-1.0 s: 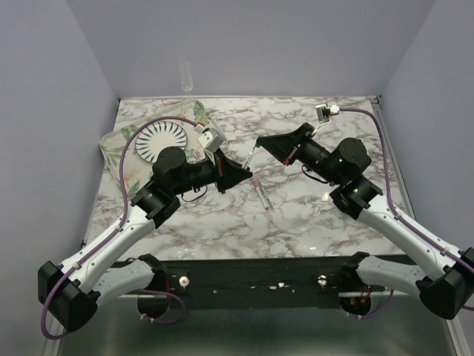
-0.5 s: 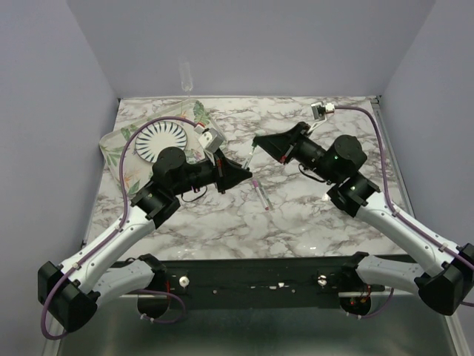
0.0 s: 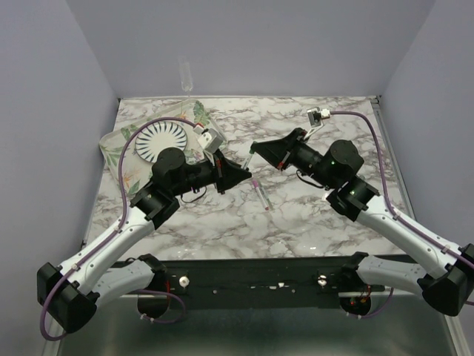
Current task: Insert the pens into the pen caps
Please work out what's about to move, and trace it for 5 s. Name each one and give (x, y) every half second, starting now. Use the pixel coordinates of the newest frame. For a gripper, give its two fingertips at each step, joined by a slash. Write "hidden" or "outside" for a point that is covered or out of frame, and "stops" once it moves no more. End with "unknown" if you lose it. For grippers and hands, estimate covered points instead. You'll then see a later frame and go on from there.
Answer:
white marker pen: (247, 162) (243, 162) (239, 165) (234, 166) (233, 166) (234, 166) (237, 166) (239, 166) (241, 166) (242, 168) (242, 171)
green pen cap: (253, 148) (251, 147) (246, 150) (240, 152) (238, 152) (239, 152) (242, 153) (245, 154) (246, 154) (246, 157) (245, 161)
robot's left gripper: (251, 172)/(251, 172) (249, 173)/(249, 173) (246, 173)/(246, 173) (241, 172)/(241, 172) (240, 172)/(240, 172) (241, 172)/(241, 172) (244, 170)/(244, 170) (244, 172)/(244, 172) (245, 171)/(245, 171) (247, 172)/(247, 172) (246, 176)/(246, 176)
robot's right gripper: (253, 145)/(253, 145) (250, 149)/(251, 149) (247, 148)/(258, 142) (235, 141)/(243, 135) (233, 145)/(238, 142) (235, 144)/(235, 144) (241, 144)/(241, 144) (241, 148)/(241, 148) (241, 150)/(241, 150) (237, 151)/(237, 151) (241, 156)/(241, 156)

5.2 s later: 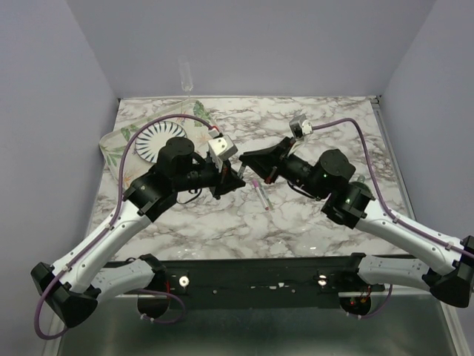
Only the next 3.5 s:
white marker pen: (241, 173) (238, 173) (235, 165) (236, 165) (241, 187) (242, 202) stops
green pen cap: (244, 162) (242, 162) (238, 153) (237, 148) (240, 169) hidden hidden (237, 191)
robot's left gripper: (245, 179)/(245, 179) (240, 179)/(240, 179) (242, 155)/(242, 155) (244, 165)/(244, 165) (245, 195)/(245, 195) (241, 209)/(248, 206) (234, 172)/(256, 171) (210, 151)/(232, 163)
robot's right gripper: (239, 160)/(239, 160) (236, 161)/(236, 161) (234, 176)/(250, 168) (280, 171)/(300, 169) (286, 181)/(307, 183) (289, 186)/(310, 188) (281, 188)/(304, 190) (287, 169)/(312, 169)

